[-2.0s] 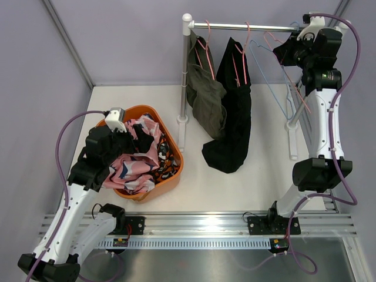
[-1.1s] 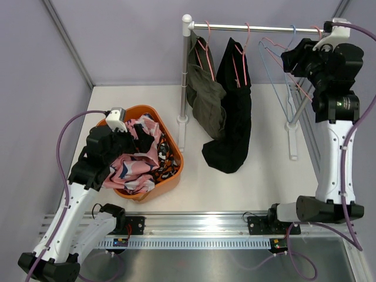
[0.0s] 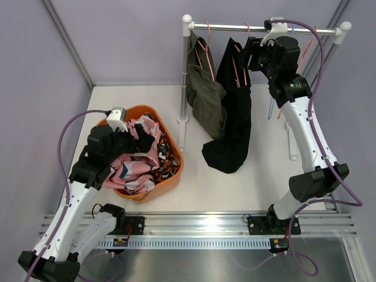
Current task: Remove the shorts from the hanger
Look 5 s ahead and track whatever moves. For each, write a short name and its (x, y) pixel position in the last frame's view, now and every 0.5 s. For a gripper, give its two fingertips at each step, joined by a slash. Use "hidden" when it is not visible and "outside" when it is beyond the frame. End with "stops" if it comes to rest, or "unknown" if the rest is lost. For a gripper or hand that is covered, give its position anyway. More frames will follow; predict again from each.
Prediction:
black shorts: (231, 110) (234, 110) (236, 110) (240, 108) (251, 111) (258, 141) (263, 170) (263, 173) (262, 173) (262, 170) (260, 167)
pink wire hanger: (240, 66) (242, 66) (244, 66) (252, 67) (264, 77) (270, 112) (276, 143) (276, 147) (275, 146) (274, 142) (276, 138)
robot's left gripper: (135, 137)/(154, 137) (135, 137)/(154, 137) (135, 137)/(154, 137) (135, 137)/(154, 138) (149, 130)/(169, 135) (194, 116)/(216, 128) (236, 111)/(258, 124) (246, 112)/(268, 125) (248, 118)/(261, 126) (249, 108)/(249, 108) (236, 98)/(236, 98)
robot's right gripper: (239, 54)/(253, 53) (238, 54)/(249, 53) (241, 51)/(243, 51) (248, 51)/(248, 51) (266, 53)/(267, 53) (272, 97)/(273, 97) (279, 125)/(279, 125) stops

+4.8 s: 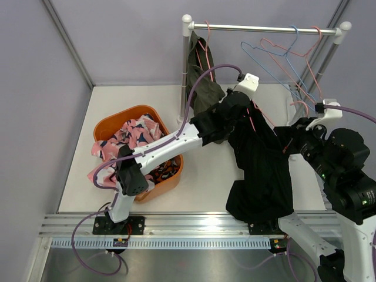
black shorts: (261, 166) (260, 170) (244, 202) (188, 108) (120, 95) (151, 128) (151, 148) (154, 152) stops
pink wire hanger: (275, 137) (277, 139) (266, 124) (270, 110) (271, 110) (272, 112) (269, 115) (264, 115) (264, 99) (260, 81) (255, 72)
robot's left gripper: (238, 98)/(238, 98) (239, 115)/(239, 115) (250, 165)/(250, 165) (161, 40)/(161, 40) (112, 30)/(113, 30) (139, 77)/(139, 77) (129, 148)/(130, 147) (140, 160)/(151, 153) (122, 135)/(142, 131) (124, 148)/(145, 151) (125, 149)/(147, 152)
robot's right gripper: (276, 127)/(276, 127) (277, 125)/(277, 125) (269, 104)/(269, 104) (274, 90)/(274, 90) (276, 90)/(277, 90) (277, 93)/(277, 93) (274, 96)/(274, 96) (266, 95)/(266, 95) (265, 79)/(265, 79) (259, 62)/(260, 62) (255, 56)/(255, 56)

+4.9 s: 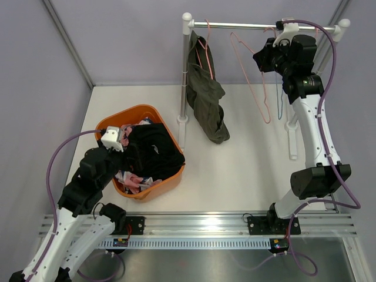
olive green shorts: (206, 91) (206, 91) (206, 91) (206, 91) (206, 91) (206, 91) (206, 91) (206, 91) (206, 91) (208, 91) (217, 99)
pink wire hanger: (255, 73) (256, 66) (253, 63) (252, 64) (259, 69) (257, 68) (254, 68) (252, 65) (251, 66) (251, 65) (255, 66)
pink wire hanger: (206, 63) (206, 63) (206, 62) (207, 63) (207, 63) (207, 63) (207, 63) (207, 63) (208, 63) (209, 63) (219, 71)
robot's right gripper: (255, 56)/(255, 56) (257, 50)/(258, 50) (256, 41)/(256, 41) (253, 48)/(253, 48) (255, 50)/(264, 50) (232, 60)/(245, 58) (203, 65)/(215, 62) (201, 54)/(213, 51) (202, 50)/(210, 48) (205, 46)/(206, 46) (216, 47)/(216, 46)

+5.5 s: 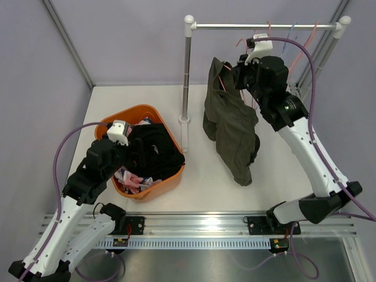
olive green shorts: (231, 120) (241, 150) (242, 161) (241, 162) (241, 161) (242, 163) (239, 158) (241, 168) (235, 192) (173, 112) (108, 93)
pink wire hanger: (234, 90) (243, 121) (243, 133) (243, 133) (244, 133) (244, 133) (243, 132) (244, 124) (238, 111) (238, 102) (243, 102)
robot's left gripper: (128, 147)/(149, 150) (172, 123)/(194, 132) (207, 110)/(231, 117) (218, 114)/(219, 114) (212, 107)/(220, 110) (220, 111)/(225, 112) (214, 101)/(214, 101) (211, 108)/(211, 108) (228, 156)/(228, 156) (154, 58)/(154, 58) (97, 34)/(97, 34)
robot's right gripper: (233, 69)/(234, 69) (239, 100)/(239, 100) (237, 111)/(238, 111) (241, 112)/(241, 112) (242, 113)/(242, 113) (242, 114)/(242, 114) (243, 114)/(243, 114) (250, 114)/(250, 114) (237, 94)/(237, 94) (237, 83)/(238, 83) (244, 84)/(244, 84)

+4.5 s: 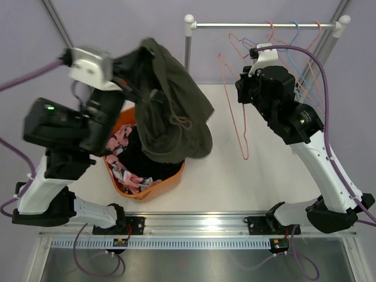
olive green shorts: (169, 106) (110, 95) (142, 128) (149, 146) (151, 149) stops
pink wire hanger: (238, 102) (243, 102) (244, 105) (242, 108) (238, 110) (242, 93) (234, 67) (227, 65) (228, 65) (232, 67) (232, 64)
robot's left gripper: (142, 50)/(142, 50) (107, 38)/(107, 38) (141, 83)/(141, 83) (125, 146)/(125, 146) (129, 158)/(143, 147) (111, 139)/(129, 131) (117, 139)/(137, 137) (117, 140)/(137, 139) (117, 140)/(137, 139) (118, 140)/(138, 140) (123, 143)/(143, 145)
robot's right gripper: (238, 83)/(238, 83) (244, 84)/(245, 84) (245, 87)/(246, 87) (244, 89)/(244, 89) (235, 91)/(236, 91) (241, 74)/(242, 74) (230, 46)/(231, 46) (222, 48)/(222, 48) (219, 49)/(224, 49) (227, 55)/(240, 54) (244, 92)/(266, 92)

